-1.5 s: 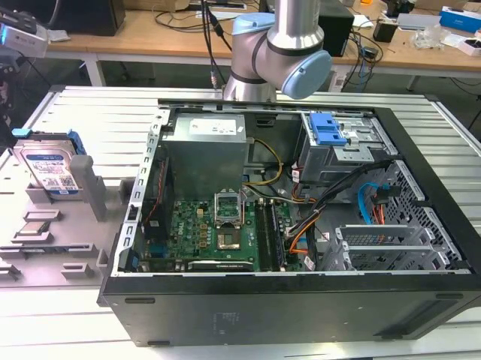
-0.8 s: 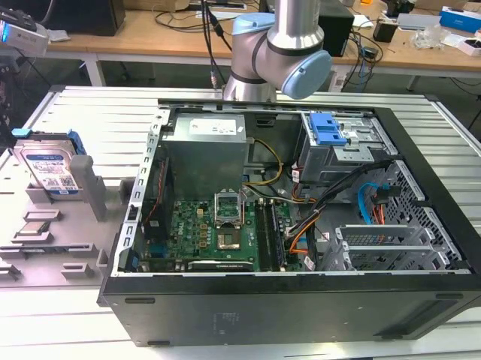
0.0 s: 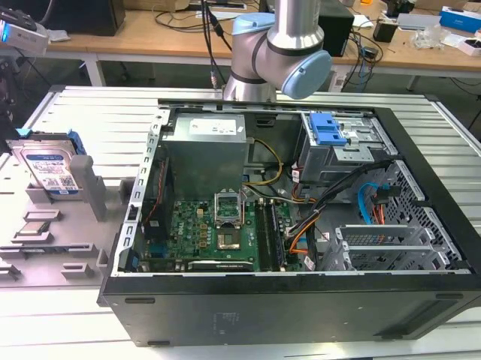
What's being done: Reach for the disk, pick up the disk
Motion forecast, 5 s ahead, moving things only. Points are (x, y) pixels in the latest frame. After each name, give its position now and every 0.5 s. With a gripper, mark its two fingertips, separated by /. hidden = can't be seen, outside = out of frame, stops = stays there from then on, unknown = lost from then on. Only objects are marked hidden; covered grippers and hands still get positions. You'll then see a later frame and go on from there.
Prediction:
black two-finger gripper: (3, 151)/(14, 137) (1, 153)/(14, 131) (3, 149)/(17, 128) (6, 146)/(20, 126) (9, 145)/(22, 126) (11, 144)/(25, 125) (14, 143)/(27, 125) (16, 142)/(30, 125) (18, 143)/(31, 126) stops

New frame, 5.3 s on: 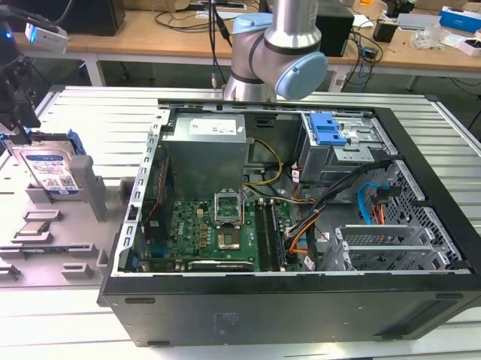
black two-finger gripper: (23, 144)/(35, 127) (25, 149)/(37, 132) (28, 154)/(39, 137) (31, 159)/(42, 142) (32, 160)/(43, 144) (33, 161)/(42, 146) (34, 161)/(41, 148) stops

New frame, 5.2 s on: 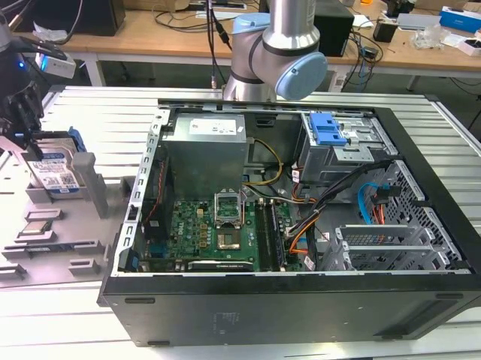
hard disk in blue caddy: (53, 164) (51, 160) (49, 156) (46, 152) (44, 148) (42, 144) (40, 140) (38, 137) (35, 131) (33, 126) (31, 121)
black two-finger gripper: (35, 160)/(40, 150) (32, 156)/(38, 146) (30, 152)/(35, 142) (27, 147)/(32, 137) (24, 143)/(30, 133) (22, 138)/(27, 129) (20, 134)/(25, 124) (17, 130)/(23, 120) (14, 124)/(19, 114) (11, 118)/(16, 108) (7, 112)/(13, 102)

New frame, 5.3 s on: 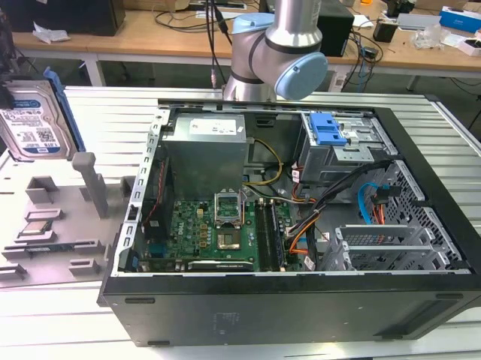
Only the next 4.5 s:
hard disk in blue caddy: (29, 118) (27, 112) (24, 105) (21, 99) (18, 94) (16, 88) (11, 75) (5, 61) (0, 51) (0, 50)
black two-finger gripper: (5, 109)/(11, 99) (3, 102)/(8, 93) (1, 95)/(5, 86) (0, 90)/(3, 81) outside outside outside outside outside outside

